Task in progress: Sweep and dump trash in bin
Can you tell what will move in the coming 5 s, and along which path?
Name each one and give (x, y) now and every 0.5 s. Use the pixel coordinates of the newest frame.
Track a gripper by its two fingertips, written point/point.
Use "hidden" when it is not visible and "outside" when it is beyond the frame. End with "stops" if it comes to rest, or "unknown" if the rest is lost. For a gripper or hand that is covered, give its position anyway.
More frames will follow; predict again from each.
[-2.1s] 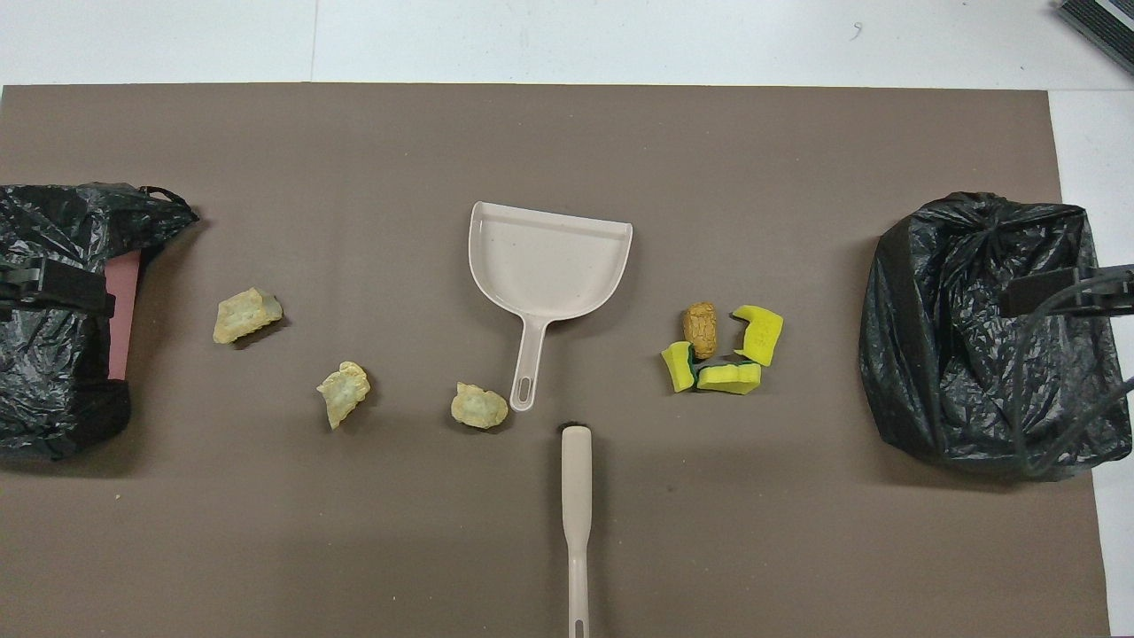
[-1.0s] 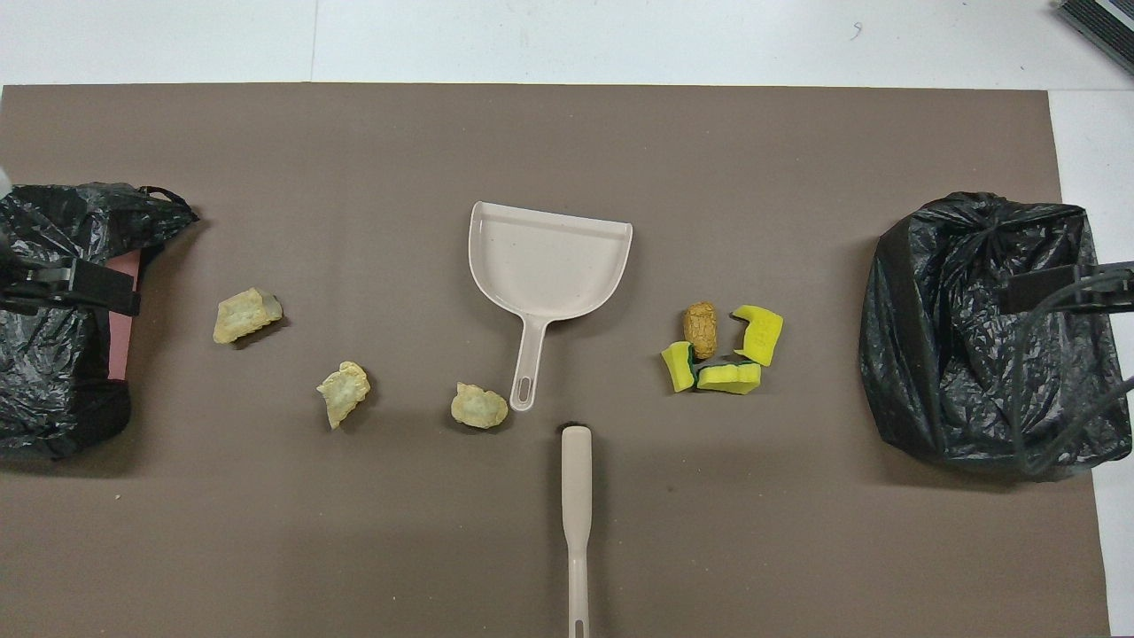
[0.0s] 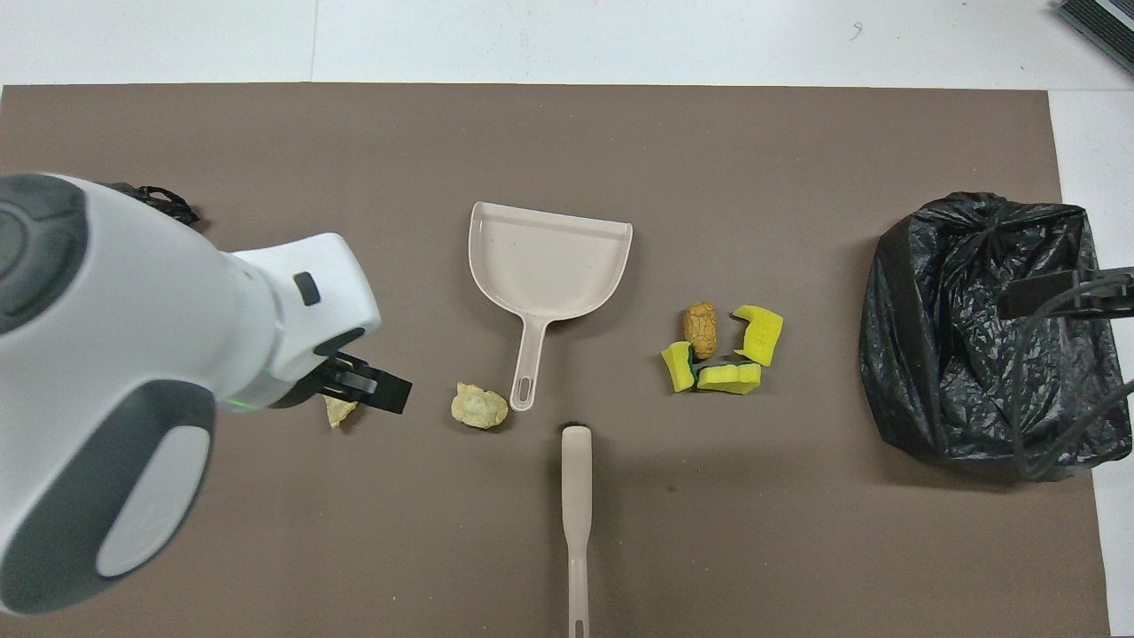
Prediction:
beige hand brush: (576, 528) (576, 528) (576, 528) (576, 528) (576, 528) (579, 532) (528, 530) (410, 474) (306, 391) (215, 342) (158, 347)
rounded pale dumpling: (478, 406) hidden (478, 406) (478, 406) (478, 406) (478, 406) (478, 406) (450, 379) stops
robot's left gripper: (396, 394)/(309, 365) (518, 464)/(442, 436) (580, 532)/(513, 505) (609, 579)/(543, 553) (607, 580)/(544, 561) (578, 579)/(557, 573) (508, 577)/(488, 572) (416, 519)/(394, 517) (316, 428)/(294, 427) (203, 380)/(182, 378) (157, 391)/(137, 388)
robot's right gripper: (1109, 305)/(1005, 307) (1108, 312)/(1005, 313) (1105, 321)/(1003, 322) (1106, 324)/(1004, 325) (1106, 325)/(1004, 326) (1106, 326)/(1004, 326) (1106, 325)/(1004, 326) (1094, 346)/(992, 349) (930, 337)/(838, 342) (697, 333)/(622, 324) (600, 343)/(532, 331)

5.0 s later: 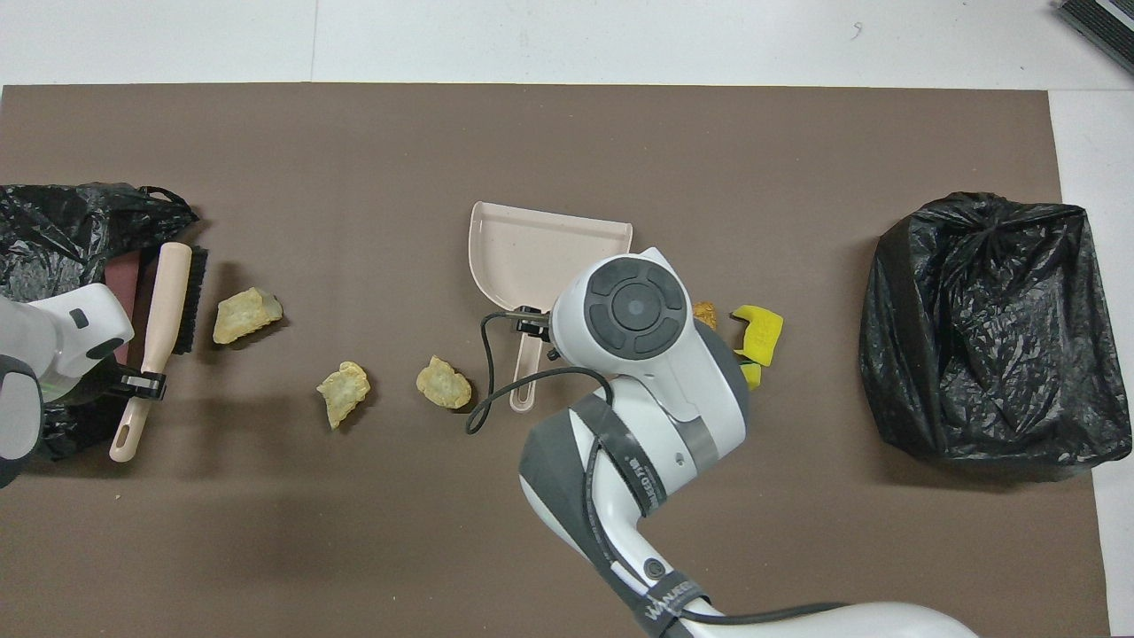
beige dustpan: (546, 280) (546, 280) (546, 280) (534, 273) (561, 247) (598, 296) (589, 354) (556, 383) stops
beige hand brush: (156, 346) (184, 357) (268, 381) (305, 401) (299, 408) (282, 425) (323, 427) (382, 435) (458, 449) (472, 439) (422, 413)
large pale dumpling: (246, 315) (253, 318) (330, 348) (364, 361) (367, 362) (367, 362) (376, 361) (426, 359) (505, 368) (521, 367) (523, 358)
pointed pale dumpling: (344, 392) (344, 392) (344, 392) (357, 407) (360, 409) (360, 409) (369, 411) (418, 413) (502, 427) (539, 434) (543, 429)
rounded pale dumpling: (445, 383) (445, 383) (445, 383) (445, 383) (445, 383) (445, 383) (445, 383) (459, 386) (536, 393) (567, 397) (572, 392)
robot's left gripper: (154, 390)/(135, 387) (198, 405)/(180, 400) (257, 422)/(239, 415) (305, 443)/(287, 439) (287, 453)/(268, 450) (295, 466)/(276, 465) (347, 465)/(328, 465) (386, 469)/(367, 469) (468, 487)/(450, 486) (479, 481)/(459, 479) (428, 452)/(408, 452)
robot's right gripper: (608, 342)/(539, 330) (563, 357)/(498, 350) (551, 357)/(516, 353) (556, 343)/(534, 345) (651, 322)/(628, 332) (708, 372)/(696, 394) (665, 393)/(658, 415) (648, 400)/(642, 421) stops

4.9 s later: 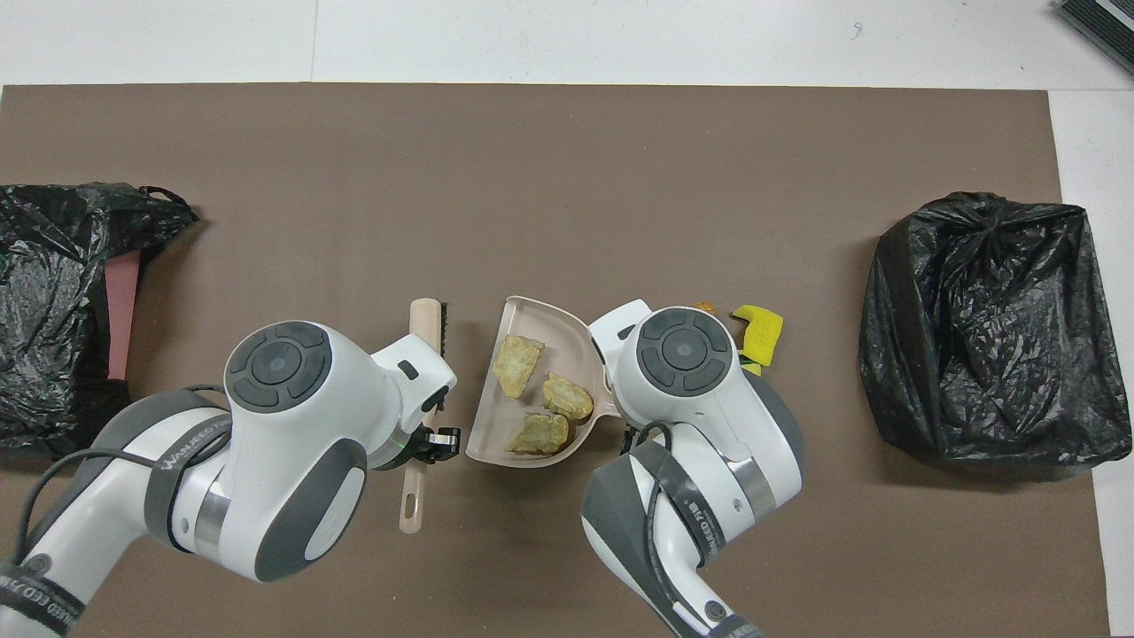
beige dustpan: (549, 386) (594, 333) (692, 286) (848, 273) (1011, 303) (1090, 334) (1121, 353) (1121, 338) (1124, 317) (1126, 307) (1082, 313)
beige hand brush: (420, 409) (437, 444) (478, 493) (489, 503) stops
large pale dumpling: (517, 363) (572, 312) (667, 260) (815, 248) (970, 283) (1028, 323) (1012, 364) stops
pointed pale dumpling: (539, 434) (584, 386) (669, 342) (817, 333) (971, 365) (1031, 397) (1056, 425) (1043, 425) stops
rounded pale dumpling: (567, 397) (617, 349) (709, 308) (859, 298) (1017, 329) (1078, 361) (1092, 382) (1060, 383) (1060, 386) (1058, 365) hidden
robot's left gripper: (429, 451)/(409, 451) (446, 484)/(426, 485) (492, 534)/(473, 535) (503, 536)/(473, 540) (494, 448)/(426, 464) (392, 334)/(323, 351) (263, 276)/(192, 297) (153, 270)/(64, 271) (111, 273)/(11, 272) (105, 284)/(3, 283) (112, 286)/(10, 284)
robot's right gripper: (643, 401)/(637, 422) (699, 365)/(690, 387) (797, 333)/(786, 355) (958, 318)/(947, 341) outside outside outside outside outside outside outside

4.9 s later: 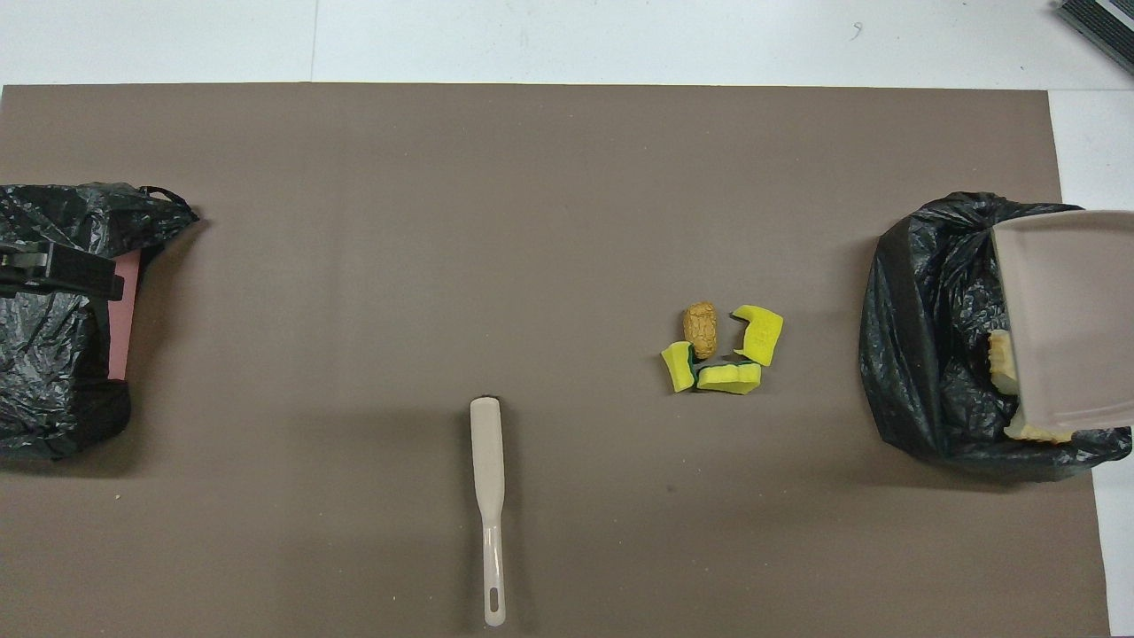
beige dustpan: (1102, 321) (910, 244) (815, 223) (710, 205) (587, 200) (523, 235) (497, 249) stops
robot's left gripper: (112, 286)/(10, 284) (112, 286)/(10, 284) (112, 287)/(10, 285) (113, 291)/(11, 289) (112, 295)/(11, 293) (116, 298)/(15, 295) (122, 298)/(21, 295) (161, 274)/(66, 268) (253, 246)/(166, 240) (360, 242)/(282, 240) (455, 253)/(384, 255)
robot's right gripper: outside (1029, 288)/(1012, 316) (852, 292)/(829, 307) (689, 286)/(665, 291) (606, 275)/(582, 276) (526, 312)/(504, 313) (513, 316)/(491, 317) (531, 317)/(483, 321) (561, 349)/(490, 358) (546, 471)/(474, 483) (535, 528)/(468, 542)

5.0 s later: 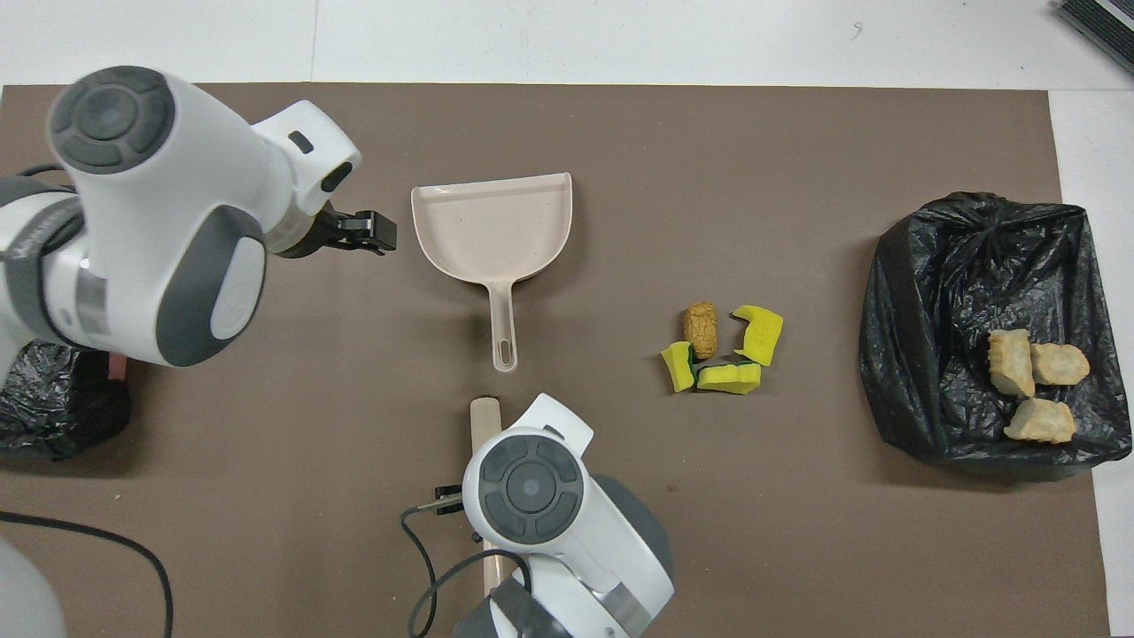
beige dustpan: (494, 250) (494, 250) (494, 250) (490, 250) (475, 239) (455, 225) (444, 271) (469, 335) (503, 371) (513, 376) (512, 374)
beige hand brush: (489, 503) (489, 503) (488, 503) (504, 488) (552, 457) (601, 439) (784, 399) (817, 390) (741, 411) (649, 418) (590, 414)
brown nugget: (702, 330) (702, 330) (702, 330) (702, 330) (702, 330) (702, 330) (702, 330) (702, 330) (659, 338) (562, 353) (507, 360)
L-shaped yellow sponge piece: (758, 333) (758, 333) (758, 333) (758, 333) (758, 333) (758, 333) (758, 333) (758, 333) (696, 350) (606, 363) (548, 365)
long yellow sponge piece: (728, 378) (728, 378) (728, 378) (728, 378) (728, 378) (728, 378) (728, 378) (728, 378) (677, 392) (601, 414) (549, 418)
small yellow-green sponge piece: (679, 365) (679, 365) (679, 365) (679, 365) (679, 365) (679, 365) (679, 365) (679, 365) (644, 375) (565, 400) (516, 409)
robot's left gripper: (446, 251)/(374, 253) (499, 280)/(431, 285) (519, 308)/(457, 315) (500, 315)/(479, 317) (461, 295)/(439, 294) (393, 302)/(373, 291) (349, 313)/(340, 293) (369, 348)/(367, 325) (407, 386)/(405, 363) (424, 395)/(421, 373) (428, 402)/(424, 380)
robot's right gripper: (533, 526)/(466, 540) (534, 558)/(468, 577) (518, 566)/(490, 574) (524, 552)/(505, 556) (607, 510)/(587, 514) (747, 456)/(725, 458) (853, 437)/(831, 439) (841, 443)/(821, 445) (768, 467)/(748, 470) (675, 478)/(657, 482) (596, 479)/(578, 480)

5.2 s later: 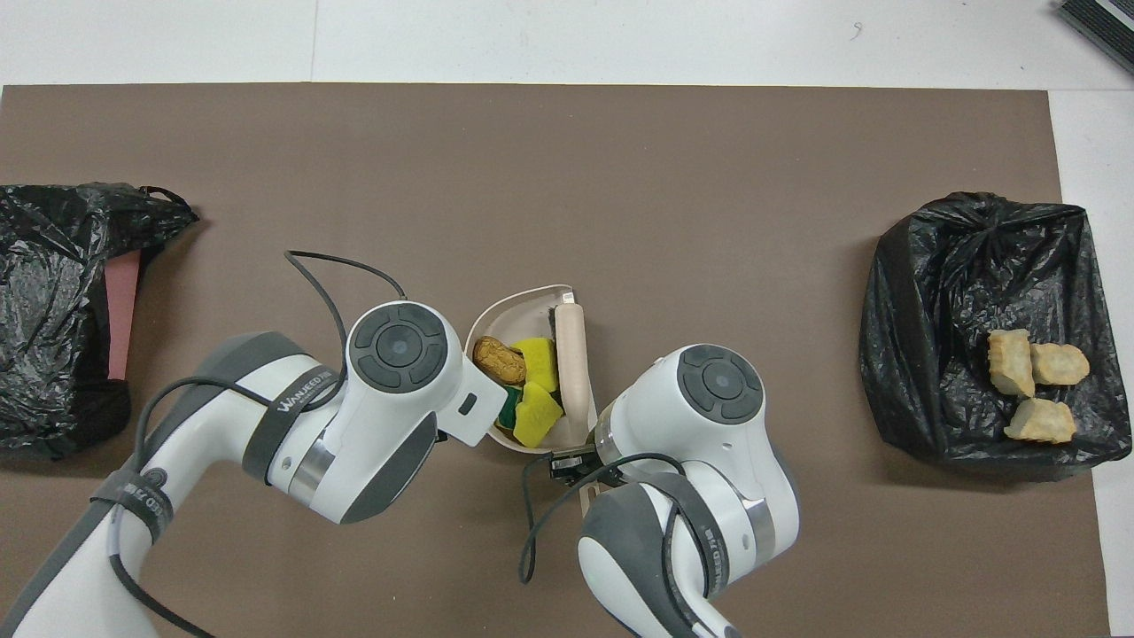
beige dustpan: (508, 372) (510, 354) (484, 317) (424, 286) (258, 260) (97, 286) (4, 318) (3, 313) (4, 305) hidden hidden
beige hand brush: (579, 409) (598, 406) (638, 414) (609, 472) (570, 503) stops
brown nugget: (500, 360) (498, 343) (464, 311) (401, 284) (240, 255) (144, 255) hidden hidden hidden (55, 282) (55, 282)
L-shaped yellow sponge piece: (537, 363) (550, 345) (522, 305) (460, 272) (299, 247) (133, 273) (28, 305) hidden (24, 295) (45, 300) (55, 303)
long yellow sponge piece: (537, 415) (534, 395) (504, 358) (443, 330) (279, 312) (109, 339) (5, 372) hidden hidden hidden (0, 354)
small yellow-green sponge piece: (508, 408) (503, 386) (471, 354) (408, 328) (242, 306) (142, 307) hidden hidden hidden hidden hidden
robot's left gripper: (430, 401)/(426, 379) (420, 370)/(414, 349) (365, 341)/(359, 320) (258, 317)/(251, 294) (135, 293)/(129, 269) outside outside outside outside outside outside
robot's right gripper: (593, 476)/(575, 478) (642, 478)/(621, 481) (659, 517)/(636, 518) (592, 573)/(571, 575) (588, 579)/(568, 580) (586, 571)/(559, 572) (599, 535)/(531, 537) (643, 448)/(572, 441) (700, 379)/(625, 372) (827, 311)/(744, 308) (994, 283)/(900, 283)

